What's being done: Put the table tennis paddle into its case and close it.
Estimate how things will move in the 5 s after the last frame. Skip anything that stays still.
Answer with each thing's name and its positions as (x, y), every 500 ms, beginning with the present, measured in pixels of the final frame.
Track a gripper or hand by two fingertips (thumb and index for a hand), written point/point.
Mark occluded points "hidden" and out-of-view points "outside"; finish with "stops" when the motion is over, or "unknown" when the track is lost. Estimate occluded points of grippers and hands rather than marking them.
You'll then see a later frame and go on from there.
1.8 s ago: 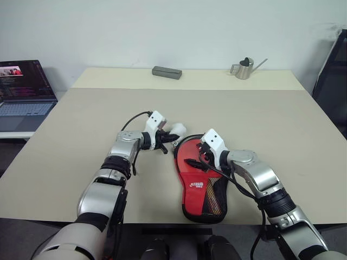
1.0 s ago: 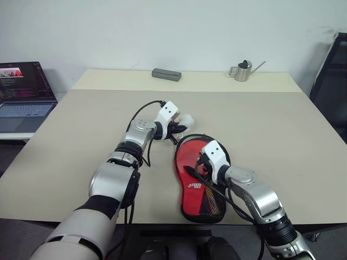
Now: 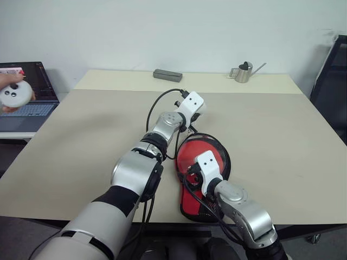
red and black paddle case: (203, 176) (203, 177) (203, 177) (204, 177) (205, 178) (209, 179) stops
white plush zipper charm: (199, 110) (208, 116) (207, 120) (206, 124) (207, 124) (211, 124) stops
round white gadget with black buttons: (16, 94) (22, 126) hidden hidden hidden hidden hidden hidden hidden hidden hidden
left gripper: (199, 111)/(201, 114) (208, 116)/(210, 120) (182, 111)/(189, 118) (157, 105)/(168, 116) (173, 122)/(181, 138) (210, 144)/(216, 164) (220, 156)/(225, 178) (216, 162)/(221, 184) (214, 164)/(218, 186) stops
right gripper: (194, 161)/(177, 174) (192, 162)/(176, 175) (197, 159)/(180, 171) (201, 155)/(184, 166) (212, 144)/(198, 159) (246, 146)/(233, 163) (258, 147)/(245, 163) (256, 144)/(244, 160) (253, 139)/(240, 155) (230, 113)/(216, 122) (211, 116)/(203, 119)
human hand: (23, 77)/(35, 99) (34, 112)/(47, 127) outside outside outside outside outside outside outside outside outside

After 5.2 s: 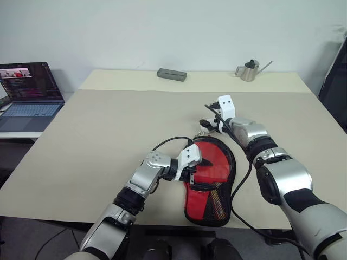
red and black paddle case: (209, 180) (207, 180) (207, 180) (208, 181) (211, 182) (214, 183) (217, 186) (218, 188) (218, 188) (217, 188) (214, 186)
white plush zipper charm: (209, 126) (206, 126) (209, 126) (225, 129) (245, 145) (259, 184) (254, 223) (247, 248) (242, 254) (229, 249) (225, 246)
left gripper: (213, 165)/(217, 188) (211, 165)/(215, 188) (211, 165)/(215, 188) (213, 166)/(217, 189) (216, 167)/(220, 190) (219, 169)/(223, 192) (222, 171)/(225, 194) (223, 172)/(227, 194) (224, 171)/(227, 194) (218, 167)/(222, 189) (187, 153)/(195, 173)
right gripper: (203, 121)/(200, 122) (201, 125)/(198, 128) (207, 124)/(204, 128) (223, 127)/(220, 131) (245, 144)/(242, 149) (260, 182)/(258, 189) (256, 219)/(254, 229) (248, 244)/(248, 254) (241, 247)/(242, 259) (234, 216)/(237, 241) (238, 167)/(236, 184)

